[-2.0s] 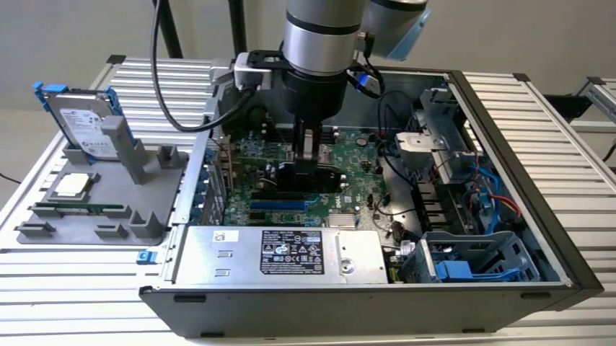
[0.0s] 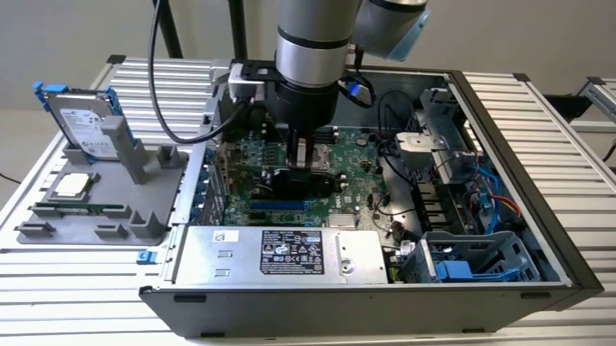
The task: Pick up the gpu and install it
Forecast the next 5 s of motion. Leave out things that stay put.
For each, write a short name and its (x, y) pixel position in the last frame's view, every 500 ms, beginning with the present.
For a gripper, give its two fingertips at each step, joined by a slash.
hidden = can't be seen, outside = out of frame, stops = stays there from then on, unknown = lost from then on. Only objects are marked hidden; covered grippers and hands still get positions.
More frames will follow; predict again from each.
robot gripper: (298, 183)/(298, 176) (297, 185)/(297, 179) (296, 188)/(296, 181) (291, 190)/(291, 183) (290, 192)/(290, 185) stops

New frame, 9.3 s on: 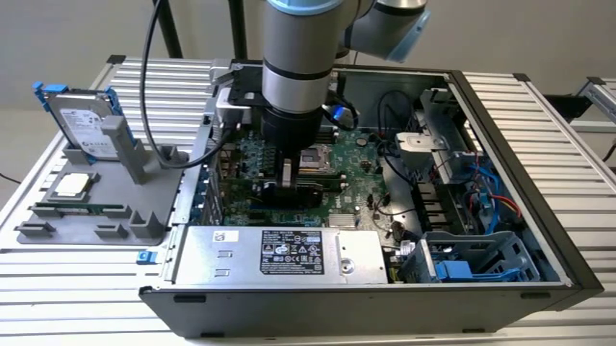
robot gripper: (286, 199)/(286, 192) (286, 199)/(286, 193) (285, 200)/(286, 193) (285, 200)/(286, 194) (285, 201)/(286, 194) (285, 204)/(286, 193) (284, 206)/(286, 193) (284, 209)/(286, 192) (284, 211)/(286, 191) (284, 210)/(286, 186) (284, 201)/(286, 175)

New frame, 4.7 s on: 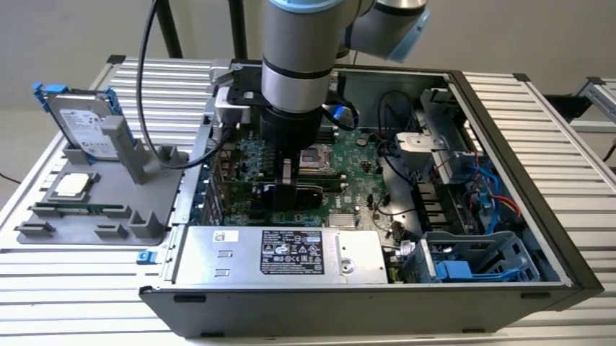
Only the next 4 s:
robot gripper: (284, 209)/(286, 183) (284, 196)/(286, 170) (284, 187)/(286, 162) (284, 181)/(286, 158) (286, 174)/(286, 164) stops

